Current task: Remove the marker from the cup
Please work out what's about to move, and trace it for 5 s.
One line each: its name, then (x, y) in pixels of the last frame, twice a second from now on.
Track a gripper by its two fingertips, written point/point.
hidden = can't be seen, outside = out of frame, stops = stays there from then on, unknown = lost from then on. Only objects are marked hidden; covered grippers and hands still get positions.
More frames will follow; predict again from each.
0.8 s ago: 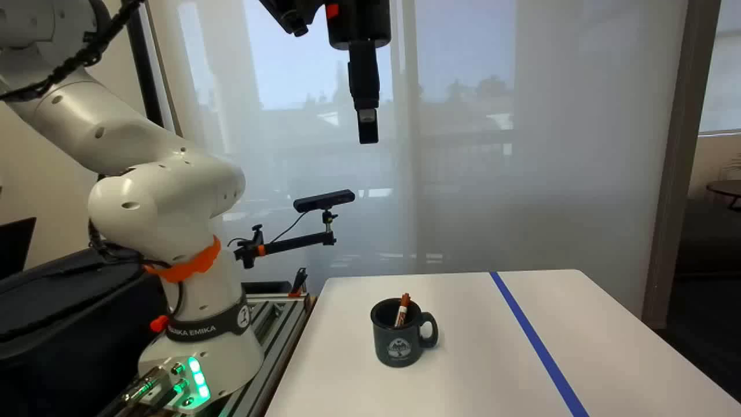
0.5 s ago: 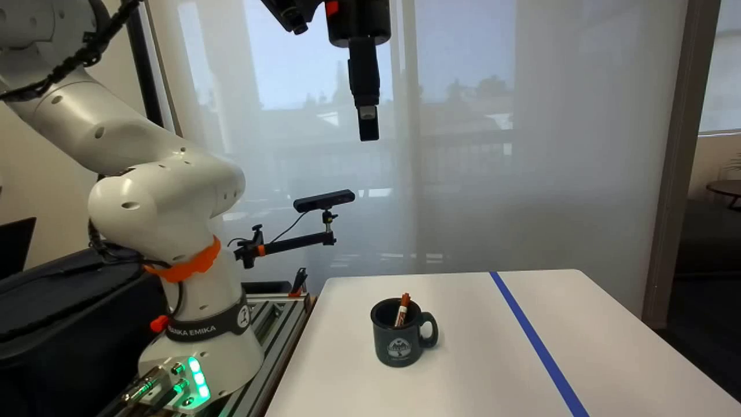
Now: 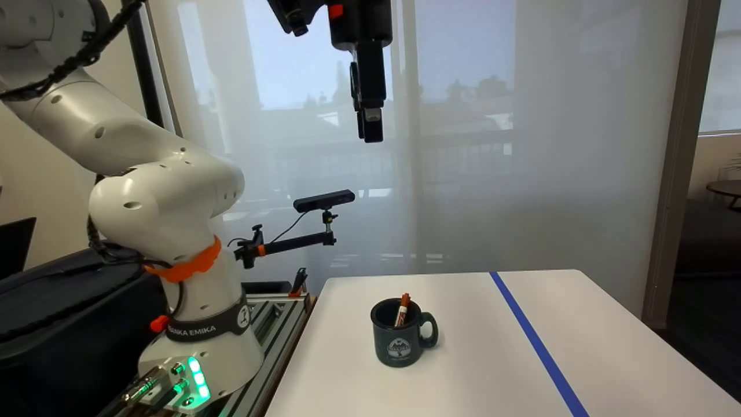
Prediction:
gripper: (374, 143)/(366, 140) (410, 166)/(380, 162) (417, 163)/(384, 166) (423, 205)/(390, 206) (410, 232)/(379, 225) (415, 229)/(382, 226) (422, 236)/(389, 233) (425, 253)/(392, 246) (417, 269)/(386, 258) (415, 281)/(385, 267) (415, 291)/(387, 278)

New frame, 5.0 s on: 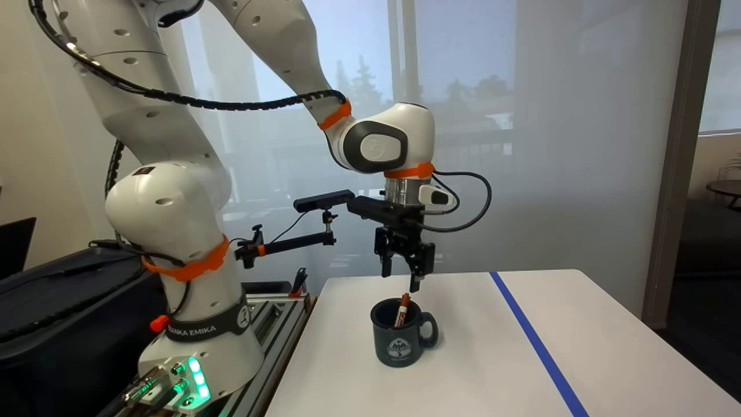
orange and white marker: (399, 317) (399, 317) (399, 317) (399, 317) (399, 318) (397, 312) (393, 298) (386, 301) (382, 320) (378, 365) hidden
gripper: (415, 291)/(387, 278) (410, 301)/(394, 292) (406, 309)/(397, 303) (407, 320)/(396, 312) (405, 324)/(398, 319) (406, 316)/(399, 312) (402, 294)/(396, 290) (398, 292)/(392, 287) (396, 315)/(391, 309) (392, 363)/(388, 354) (384, 405)/(381, 395)

